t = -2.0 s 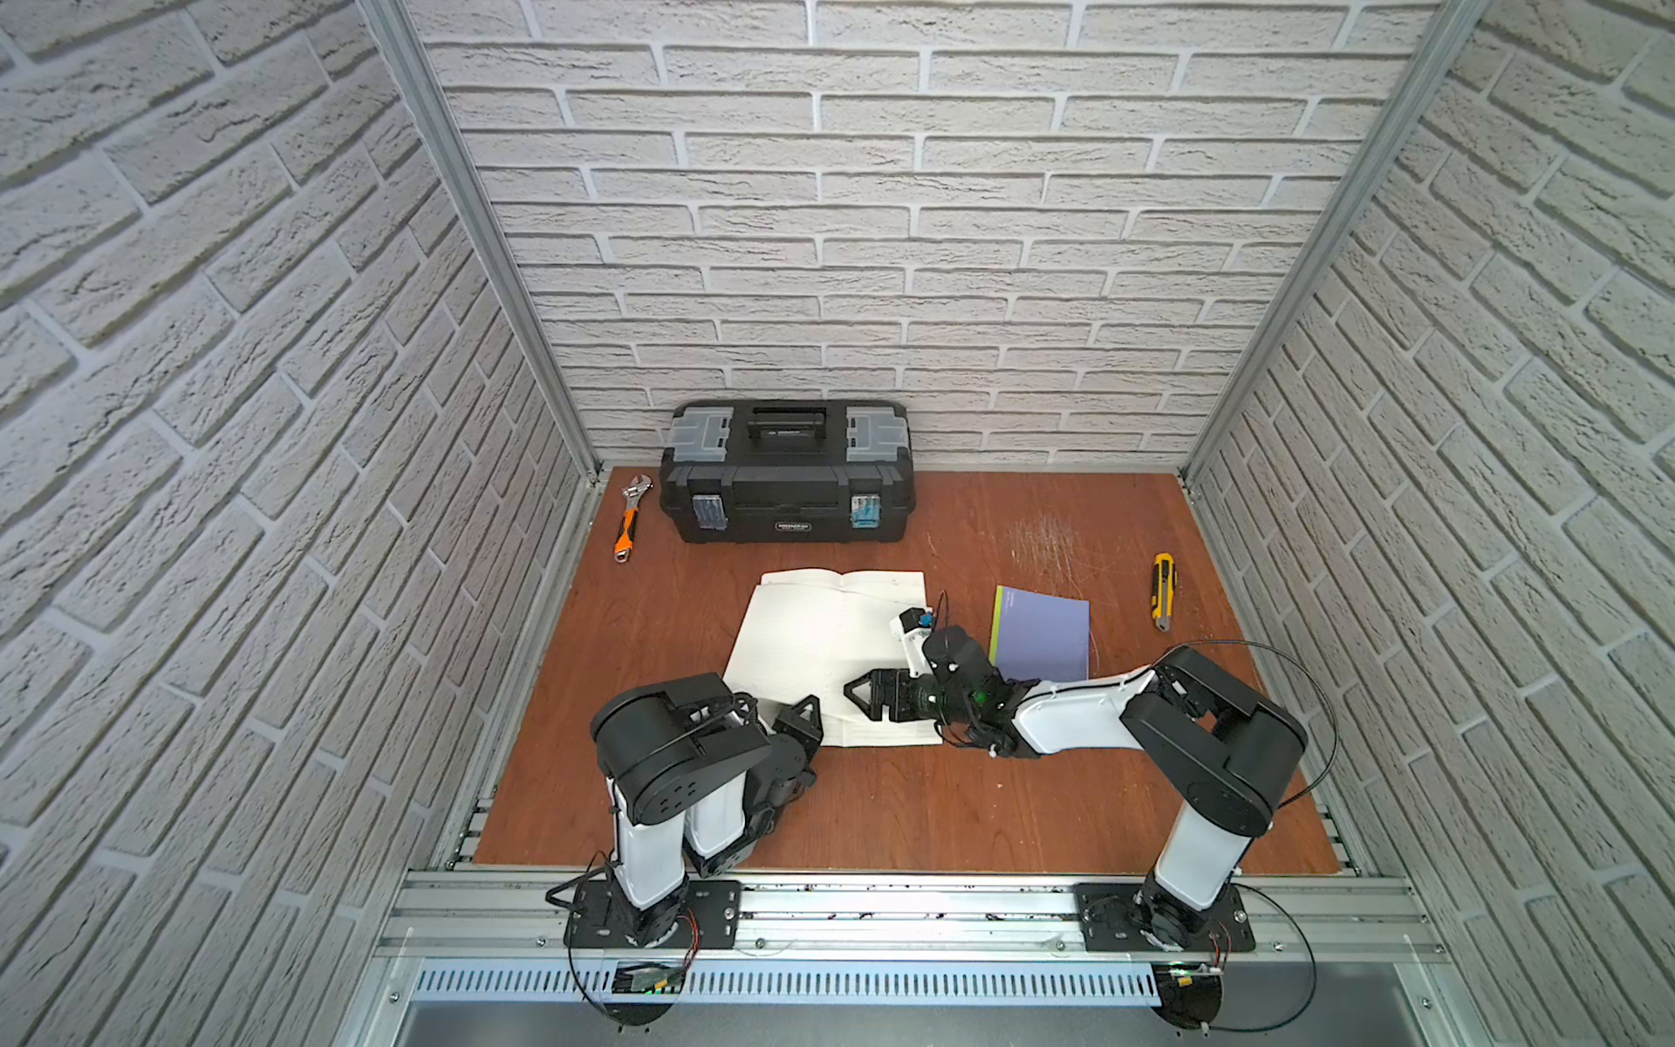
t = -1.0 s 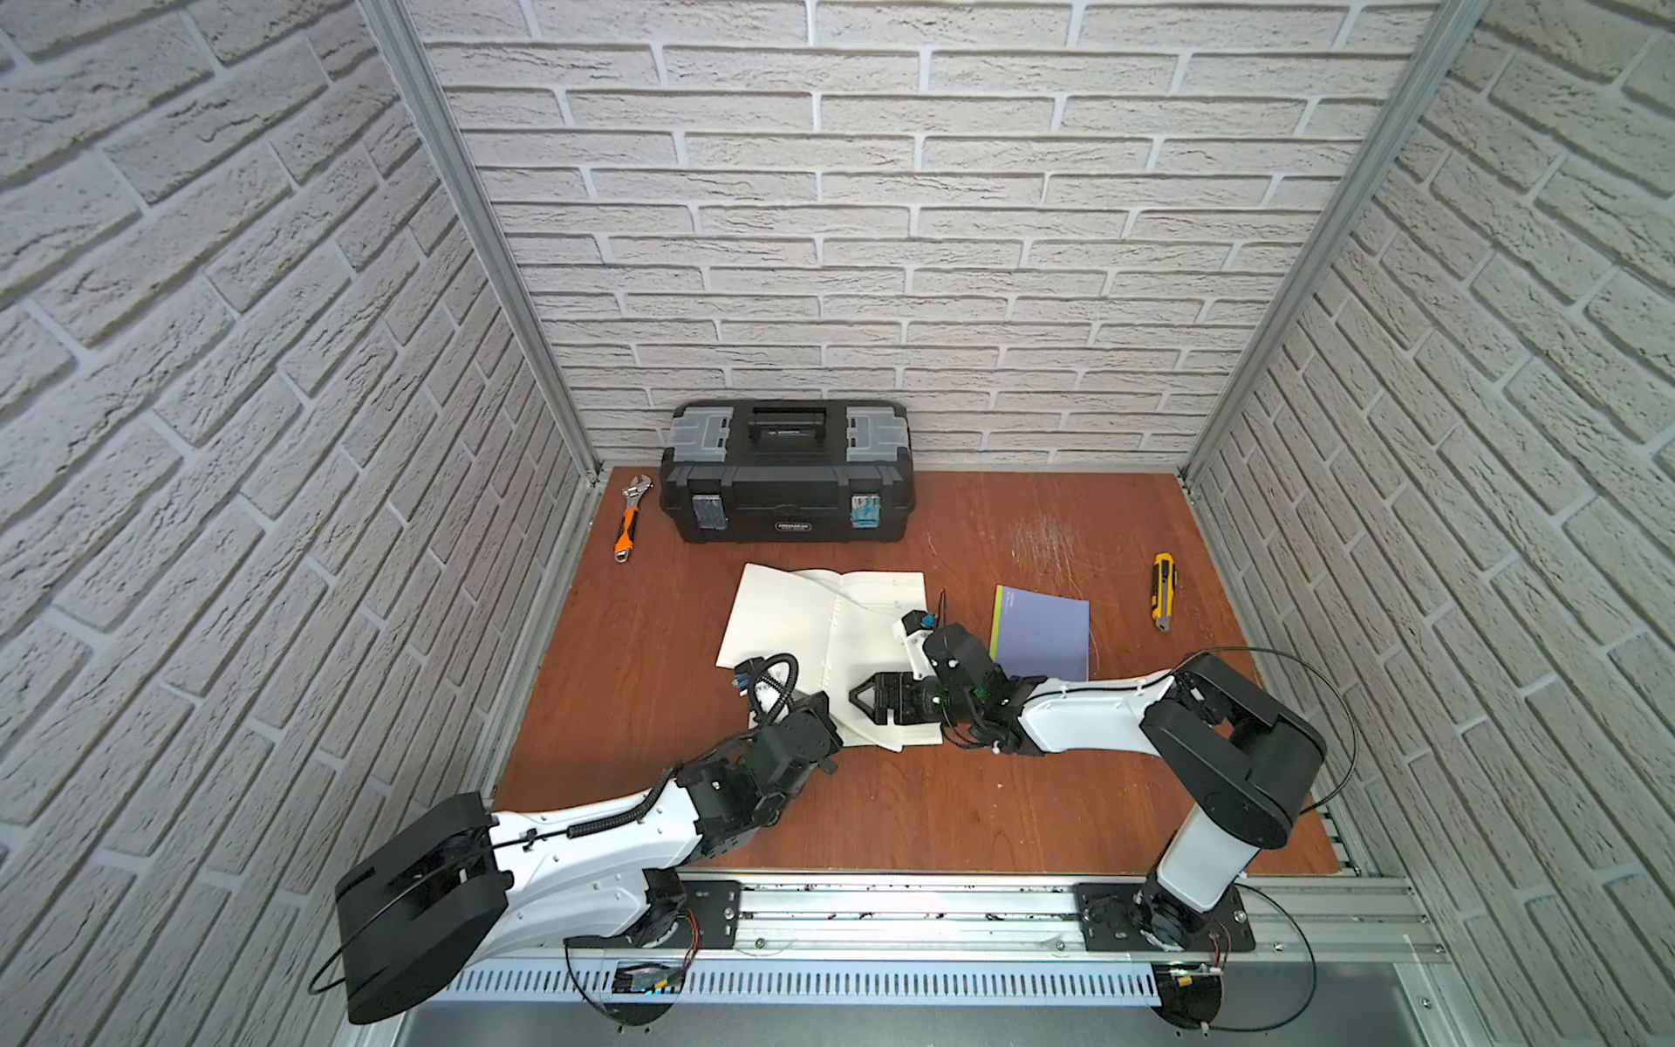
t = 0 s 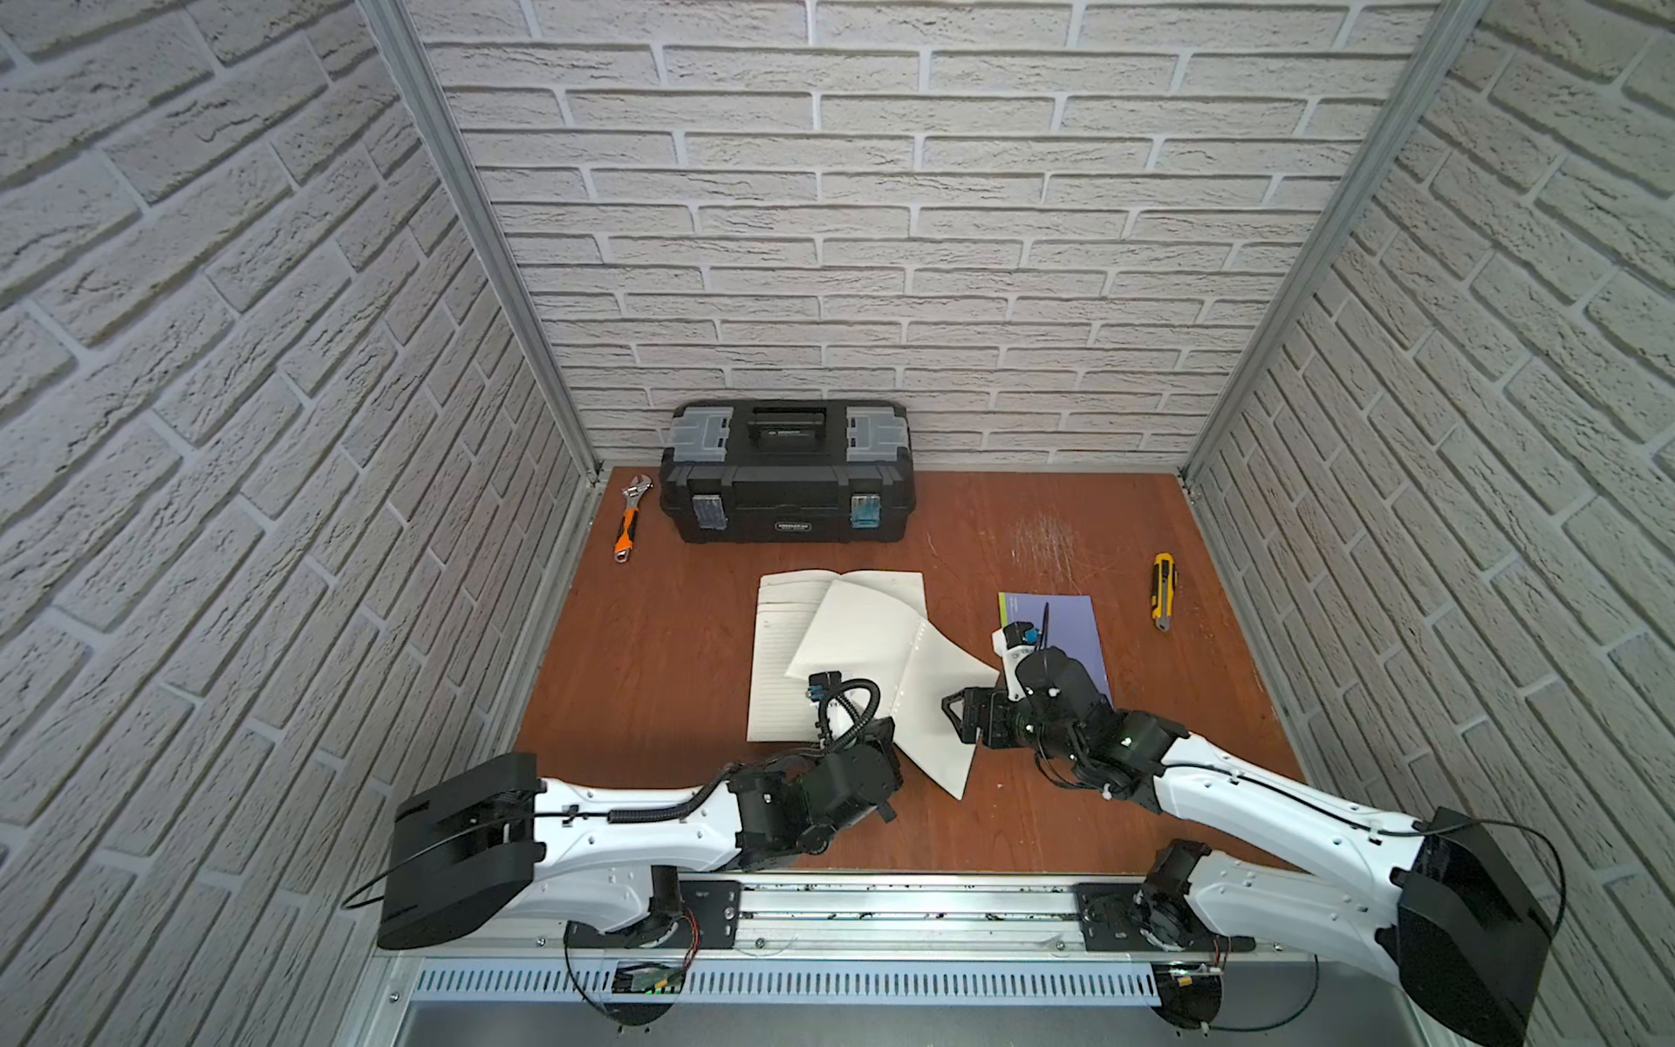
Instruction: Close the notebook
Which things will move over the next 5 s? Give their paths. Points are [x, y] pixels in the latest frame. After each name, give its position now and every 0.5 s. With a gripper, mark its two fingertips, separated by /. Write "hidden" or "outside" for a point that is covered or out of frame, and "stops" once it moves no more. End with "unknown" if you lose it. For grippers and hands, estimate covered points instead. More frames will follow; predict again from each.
green-covered notebook: [890, 681] [913, 649] [976, 631] [978, 648] [975, 645] [971, 645] stops
robot's left gripper: [889, 722]/[890, 722] [936, 687]/[938, 687] [992, 666]/[993, 666] [979, 678]/[980, 677] [959, 685]/[982, 678] [906, 641]/[931, 630] [876, 635]/[902, 624] [874, 608]/[900, 600] [880, 622]/[906, 614] [899, 628]/[924, 618] [873, 621]/[903, 616]
robot's right gripper: [945, 702]/[995, 703] [990, 653]/[1041, 662] [1023, 637]/[1073, 653] [1004, 661]/[1050, 680] [992, 652]/[1035, 672] stops

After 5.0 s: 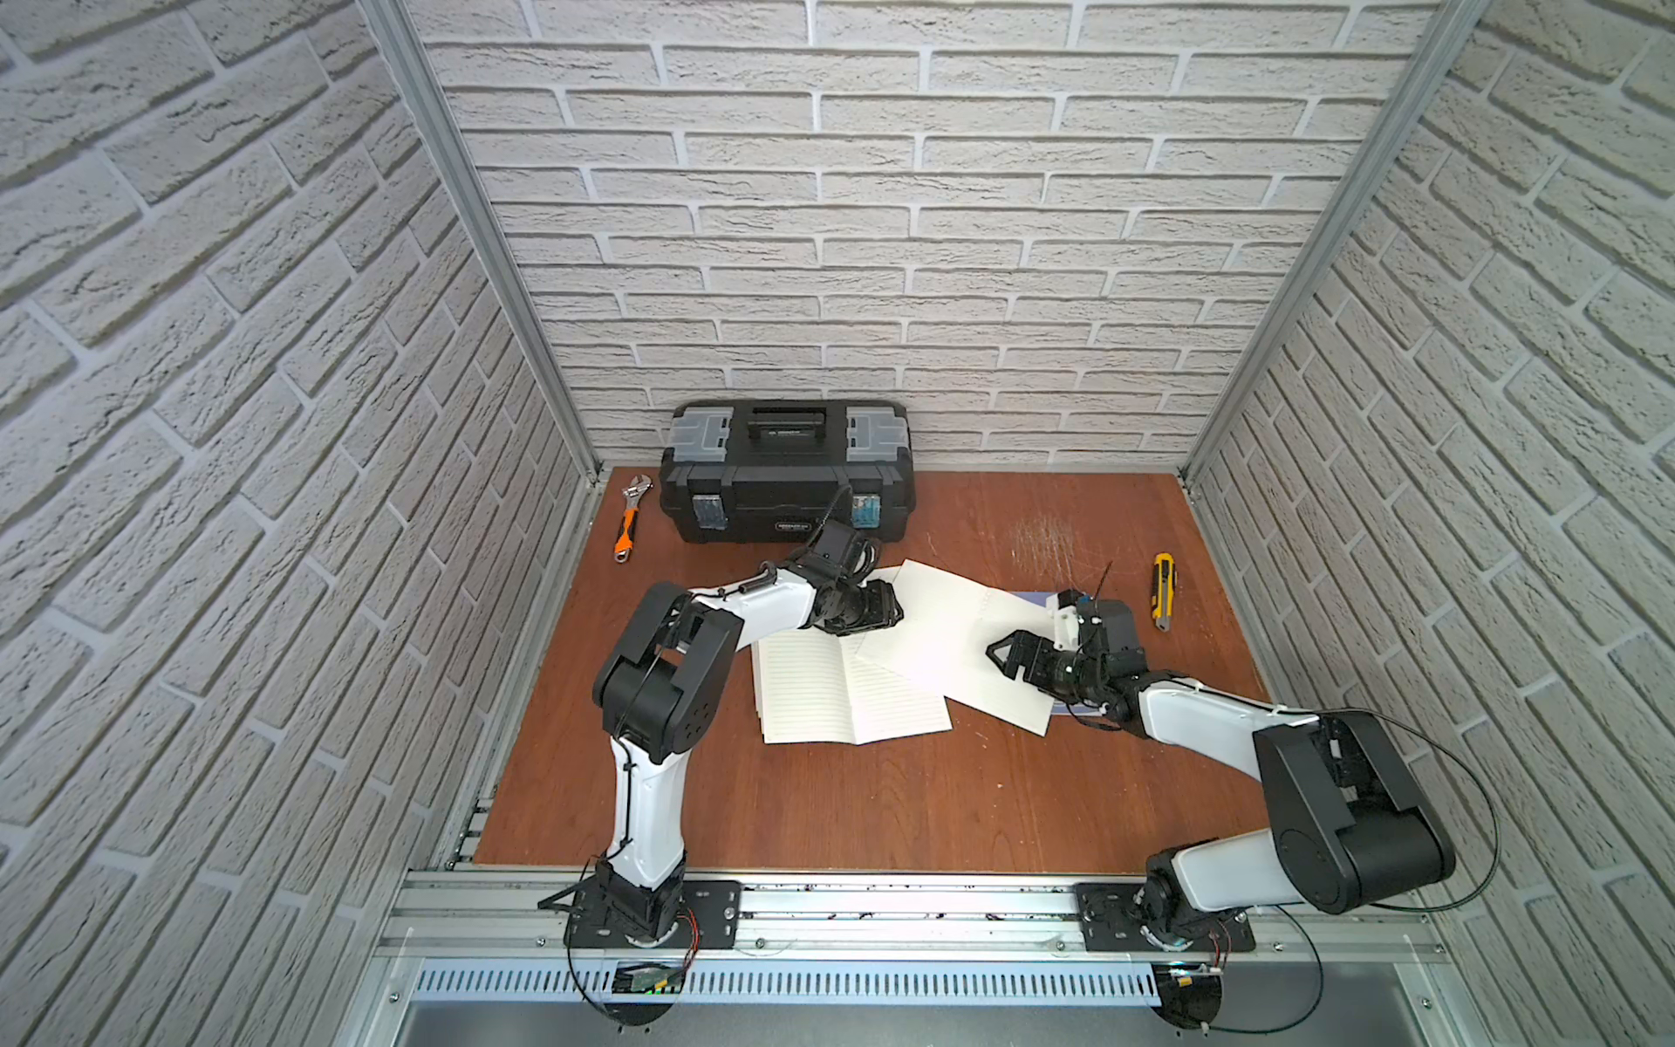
green-covered notebook: [958, 644] [961, 643] [969, 639] [984, 631] [997, 632] [1005, 636] [1008, 639] [995, 644] [974, 628] stops
robot's left gripper: [873, 621]/[903, 616] [875, 626]/[905, 620] [893, 624]/[923, 613] [921, 616]/[956, 593] [929, 614]/[965, 594] [946, 612]/[982, 591] [965, 606]/[999, 586] [986, 600]/[1019, 580] [906, 639]/[954, 623] [898, 663]/[937, 639] [896, 653]/[922, 628]

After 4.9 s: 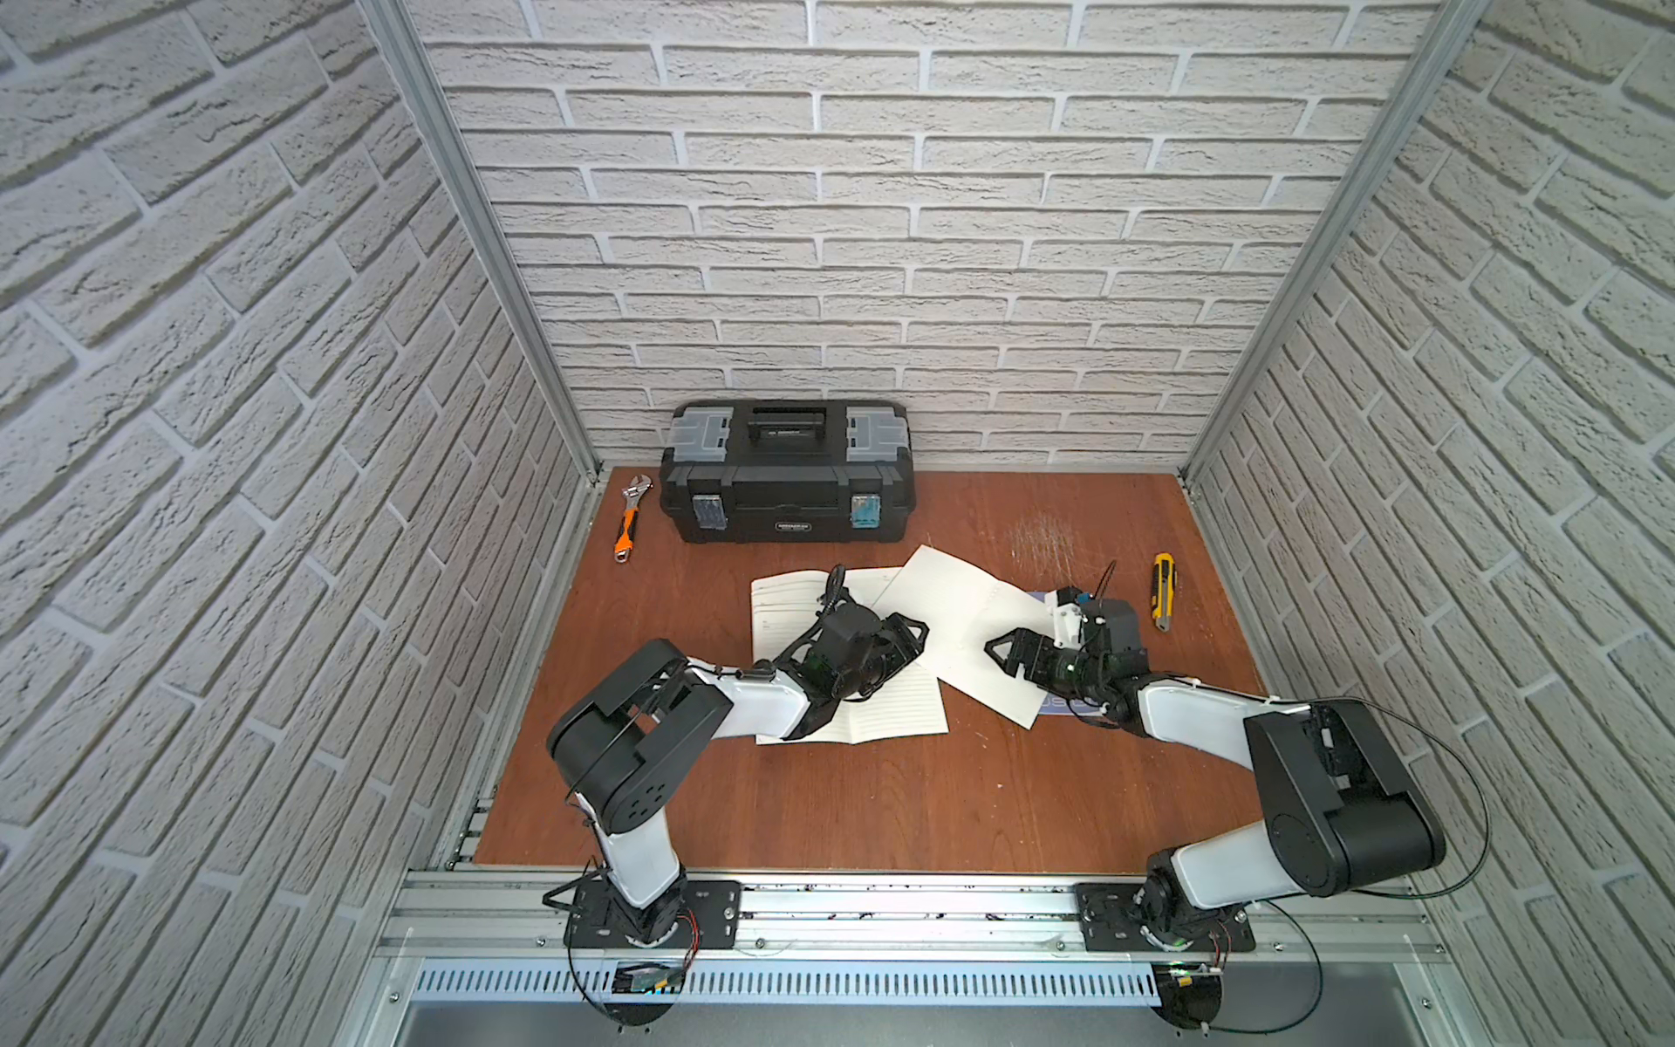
green-covered notebook: [963, 633] [963, 633] [963, 633] [965, 633] [991, 629] [1024, 634] [1037, 641] [1045, 648] stops
robot's left gripper: [897, 653]/[925, 628] [893, 653]/[916, 627] [892, 654]/[911, 628] [897, 645]/[908, 631] [930, 630]/[931, 629] [976, 626]/[977, 626] [972, 639]/[973, 640] [1019, 692]/[1020, 693] [1036, 707]/[1036, 708] [1033, 706]/[1034, 708] [1033, 685]/[1048, 724]
robot's right gripper: [988, 647]/[1025, 665] [988, 647]/[1025, 665] [989, 647]/[1025, 665] [990, 649]/[1026, 666] [996, 651]/[1033, 670] [1048, 589]/[1088, 610] [1088, 601]/[1129, 629] [1082, 599]/[1118, 628] [1076, 601]/[1110, 629] [1054, 631]/[1089, 660] [1049, 628]/[1085, 655]

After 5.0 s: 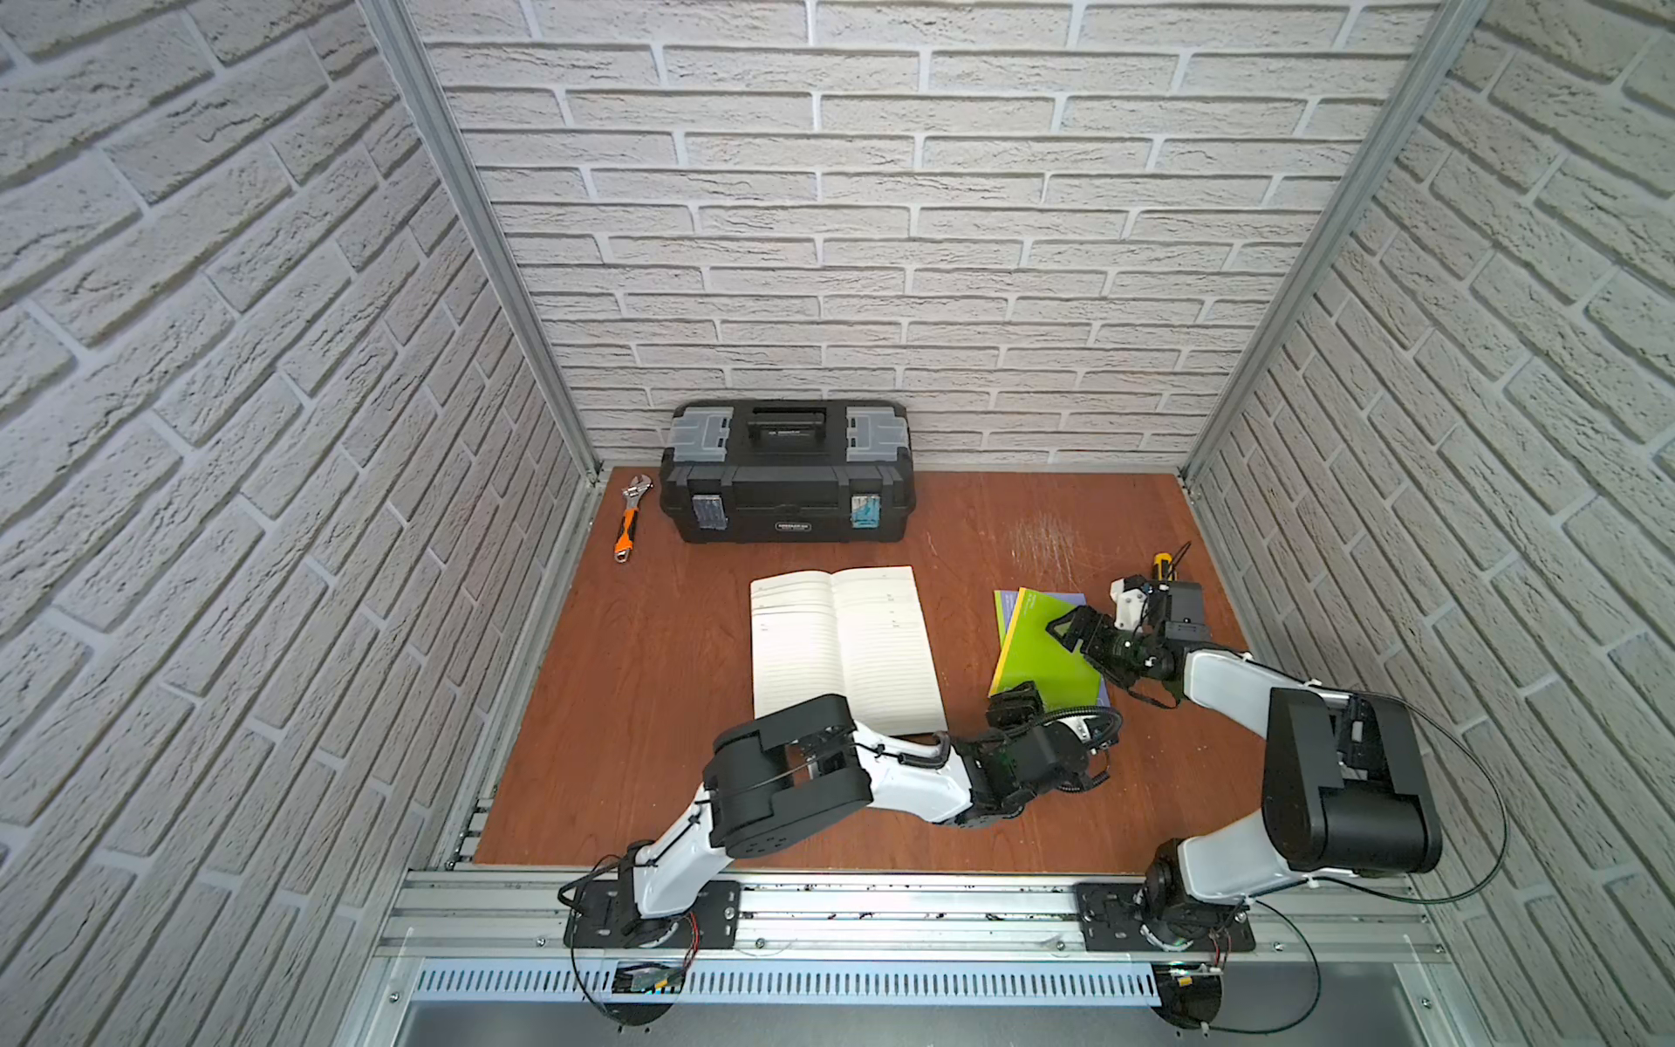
robot's left gripper: [1033, 685]/[1048, 724] [960, 621]/[986, 640] [970, 645]/[990, 648] [994, 667]/[1013, 668] [1001, 673]/[1020, 673] [999, 676]/[1018, 676] [997, 679]/[1017, 680] [1017, 698]/[1039, 701] [1012, 699]/[1034, 702] [986, 647]/[1008, 647] [995, 632]/[1016, 632]
robot's right gripper: [1049, 628]/[1085, 655] [1054, 629]/[1093, 654] [1070, 655]/[1115, 682] [1071, 650]/[1117, 678] [1072, 632]/[1116, 661] [1068, 615]/[1110, 642] [1067, 610]/[1109, 637] [1064, 601]/[1105, 627] [1059, 579]/[1100, 603] [1060, 589]/[1102, 612] [1050, 595]/[1092, 617]

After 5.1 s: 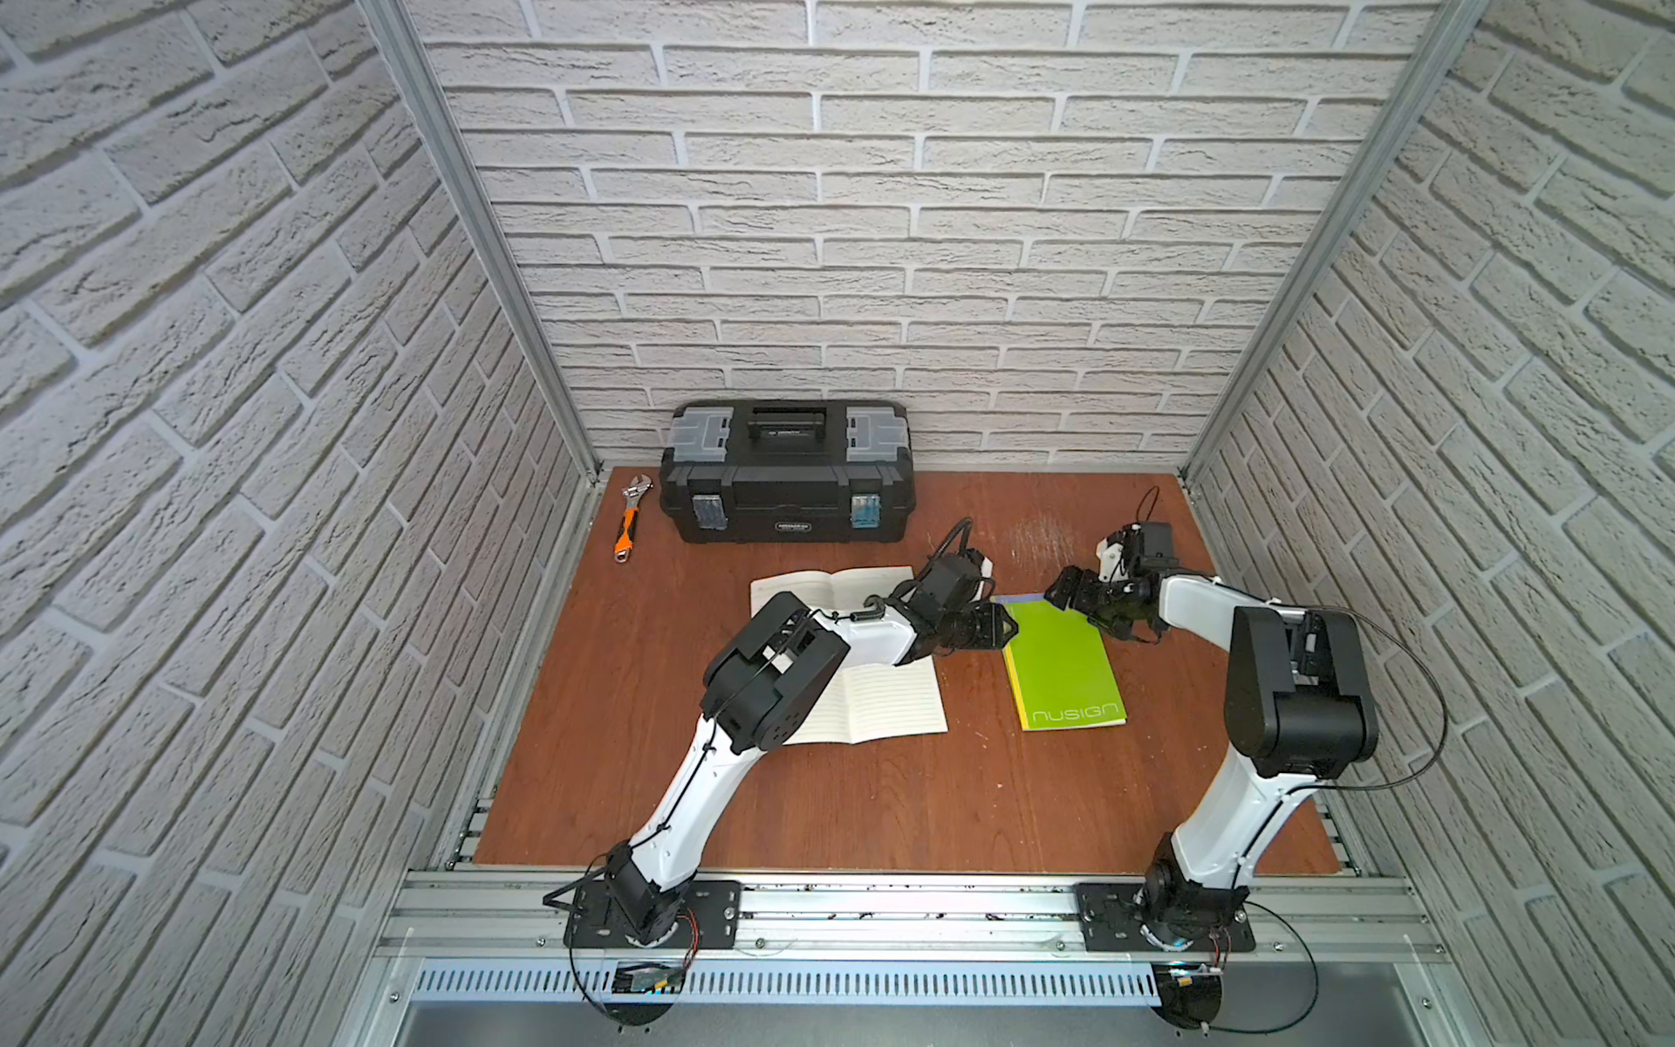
robot's left gripper: [996, 631]/[1018, 630] [995, 625]/[1016, 625] [922, 615]/[946, 619] [874, 721]/[901, 725] [841, 750]/[866, 746] [799, 755]/[816, 745] [797, 770]/[816, 757] [799, 765]/[818, 750] [782, 764]/[799, 749] [778, 754]/[792, 741] [781, 747]/[785, 744]
robot's right gripper: [1047, 594]/[1088, 616] [1057, 580]/[1101, 601] [1052, 573]/[1101, 586] [991, 666]/[1039, 671] [905, 689]/[950, 689] [879, 688]/[922, 687] stops

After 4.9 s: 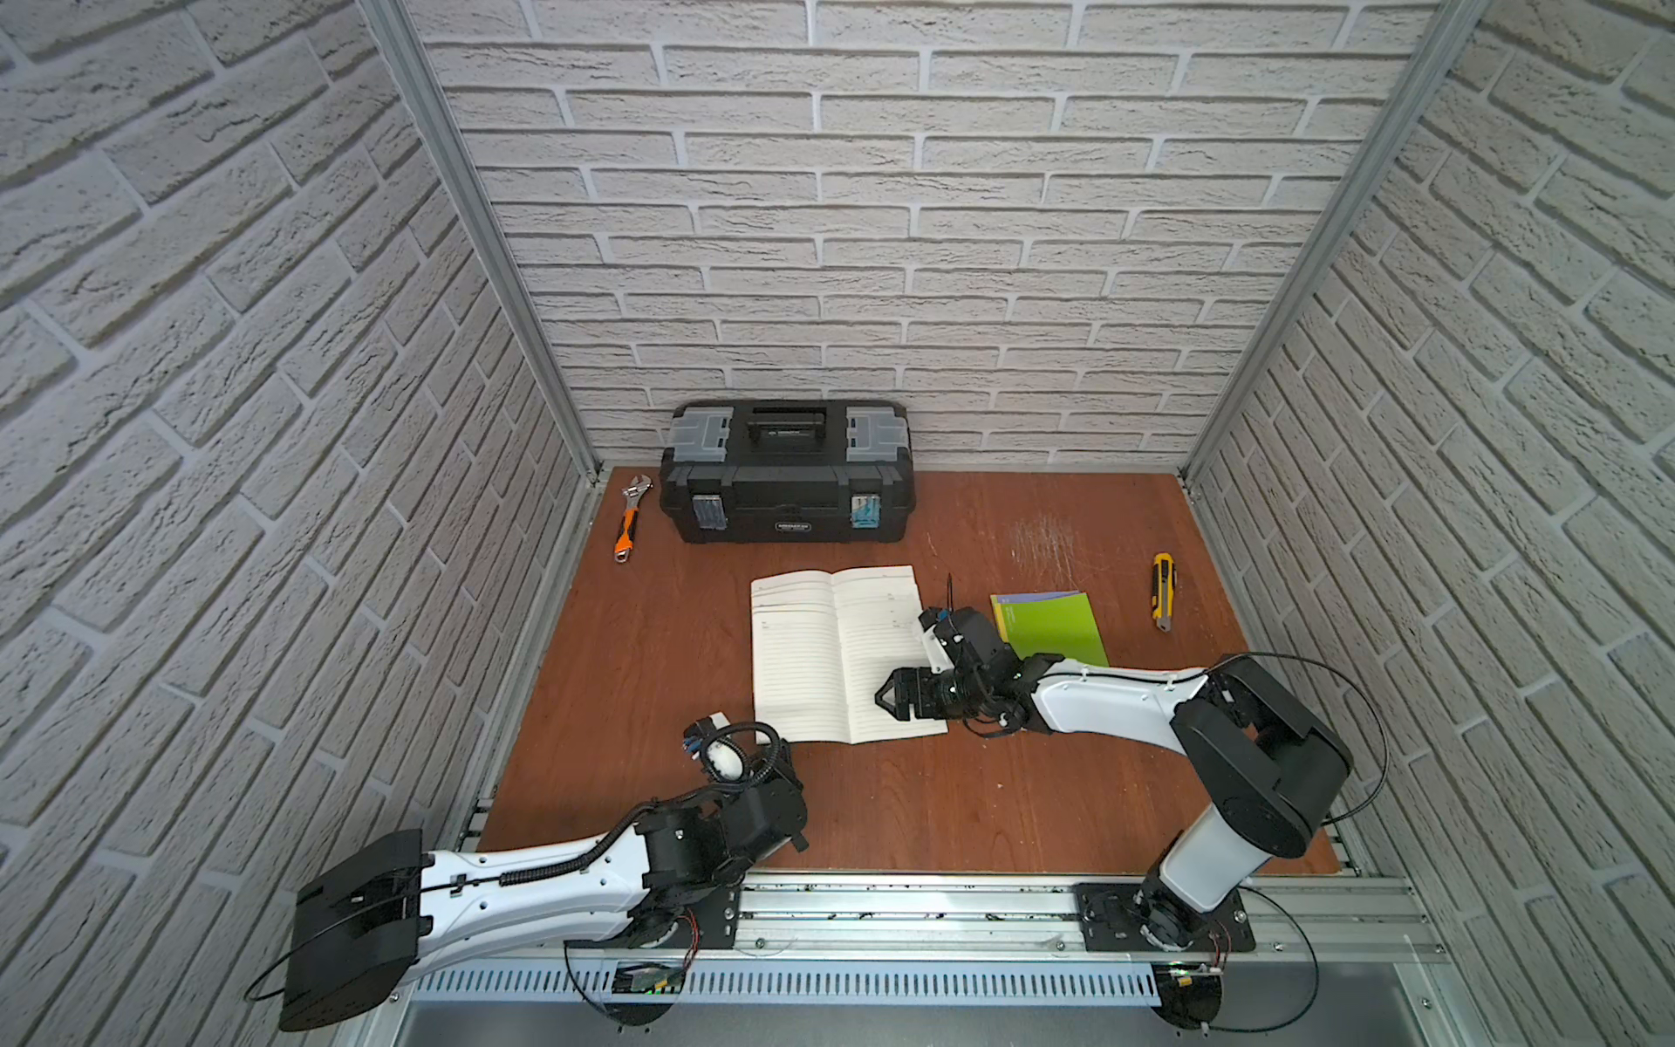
robot's left gripper: [780, 748]/[785, 744] [785, 740]/[786, 740] [783, 746]/[801, 732] [790, 744]/[808, 726] [828, 739]/[851, 718] [827, 758]/[849, 735] [805, 765]/[827, 741] [781, 752]/[801, 728] [801, 728]/[802, 727] [819, 716]/[820, 715] [845, 708]/[846, 708]

